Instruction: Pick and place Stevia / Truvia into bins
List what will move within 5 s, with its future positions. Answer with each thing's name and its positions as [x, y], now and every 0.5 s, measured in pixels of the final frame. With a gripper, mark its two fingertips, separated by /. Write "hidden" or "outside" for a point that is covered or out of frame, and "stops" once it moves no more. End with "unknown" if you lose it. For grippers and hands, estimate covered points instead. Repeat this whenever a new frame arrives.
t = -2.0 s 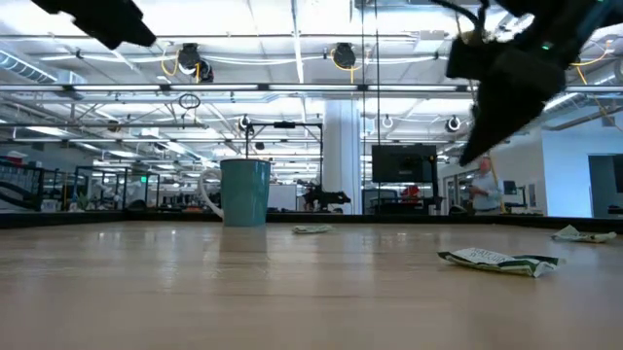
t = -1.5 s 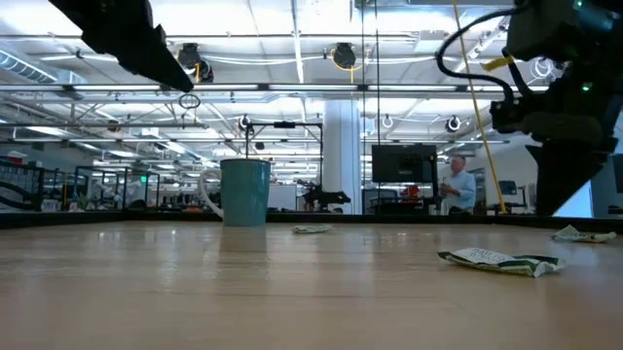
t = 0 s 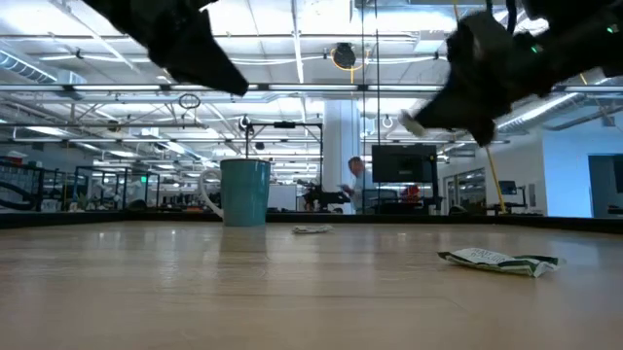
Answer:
green and white sweetener packet: [413, 123] [329, 93] [299, 84] [298, 85] [297, 82] [303, 96] [331, 70] [394, 48] [456, 39] [454, 17] hidden
robot's left gripper: [243, 93]/[244, 89] [300, 91]/[304, 83] [296, 99]/[300, 90] [294, 102]/[297, 95] [226, 84]/[225, 76] [203, 71]/[202, 62] [171, 49]/[167, 39] [100, 39]/[91, 29] [120, 36]/[110, 23] [135, 34]/[125, 23] [135, 27]/[125, 15]
robot's right gripper: [411, 124]/[411, 124] [330, 91]/[330, 91] [294, 85]/[294, 85] [295, 90]/[295, 90] [297, 78]/[297, 78] [301, 110]/[301, 110] [310, 97]/[310, 97] [382, 41]/[382, 41] [454, 33]/[454, 33] [457, 18]/[456, 18] outside

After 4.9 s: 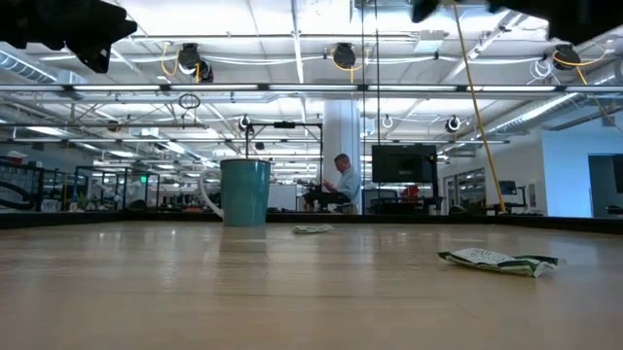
robot's left gripper: [135, 27]/[124, 15] [140, 35]/[132, 25] [141, 45]/[135, 36] stops
robot's right gripper: outside outside outside outside outside outside outside [352, 35]/[353, 56] outside outside outside

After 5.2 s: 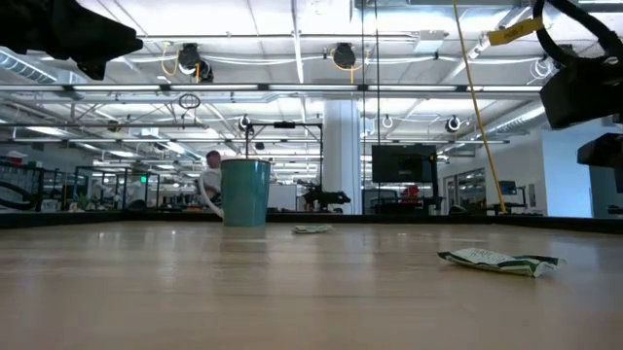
robot's left gripper: [141, 44]/[135, 35] [141, 44]/[135, 35] [142, 39]/[135, 29] [142, 1]/outside [147, 17]/[144, 6] [147, 21]/[145, 10] [147, 25]/[145, 15] [148, 66]/[147, 56] [172, 81]/[174, 74] [198, 116]/[200, 108] [222, 148]/[225, 141]
robot's right gripper: outside [485, 143]/[484, 143] [310, 17]/[310, 17] outside outside outside outside outside outside/[99, 5] outside/[236, 0] outside

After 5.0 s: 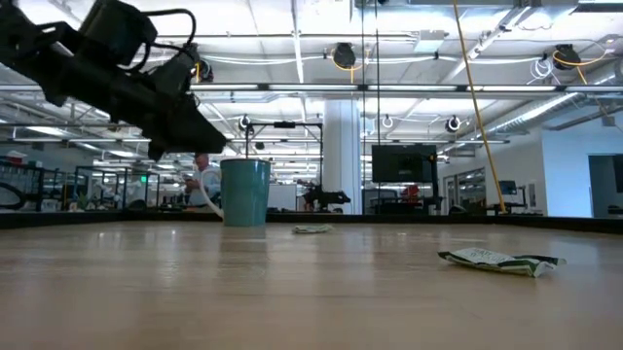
green and white sweetener packet: [311, 229] [311, 229] [311, 229] [307, 221] [297, 201] [286, 180] [100, 71] hidden hidden hidden hidden
robot's left gripper: [222, 148]/[225, 141] [287, 173]/[293, 168] [293, 220]/[301, 218] [295, 222]/[302, 219] [295, 239]/[302, 238] [302, 199]/[303, 198] [129, 65]/[129, 64] outside outside outside outside
robot's right gripper: outside [380, 66]/[379, 76] [383, 76]/[382, 86] [385, 82]/[384, 92] [384, 80]/[383, 90] [384, 80]/[383, 89] [382, 75]/[381, 85] [370, 49]/[369, 60] [362, 20]/[360, 31] [359, 20]/[358, 30] [338, 20]/[333, 33]

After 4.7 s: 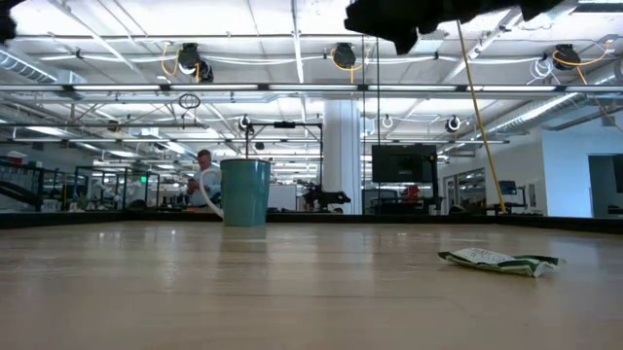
robot's left gripper: outside [33, 41]/[14, 26] [164, 69]/[158, 66] [191, 88]/[187, 86] [196, 91]/[193, 89] [205, 87]/[205, 87] [207, 74]/[209, 75] [204, 66]/[206, 66] [187, 37]/[189, 35] [188, 33]/[190, 32] [156, 24]/[156, 21]
robot's right gripper: [350, 14]/[349, 25] [367, 40]/[361, 52] [487, 97]/[472, 114] [488, 182]/[467, 194] [496, 254]/[476, 255] [451, 174]/[449, 175] outside outside outside outside [171, 0]/[173, 15]

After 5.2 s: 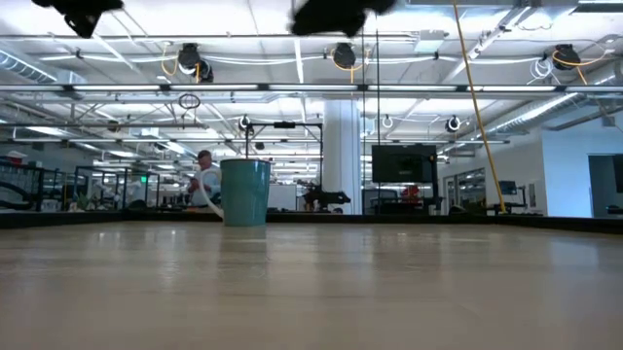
robot's left gripper: [130, 16]/[127, 10] [133, 7]/[124, 0] [137, 38]/[129, 32] [142, 94]/[135, 92] [141, 99]/[135, 97] stops
robot's right gripper: [288, 17]/[287, 27] [432, 18]/[422, 30] [486, 52]/[474, 61] [491, 79]/[479, 86] stops

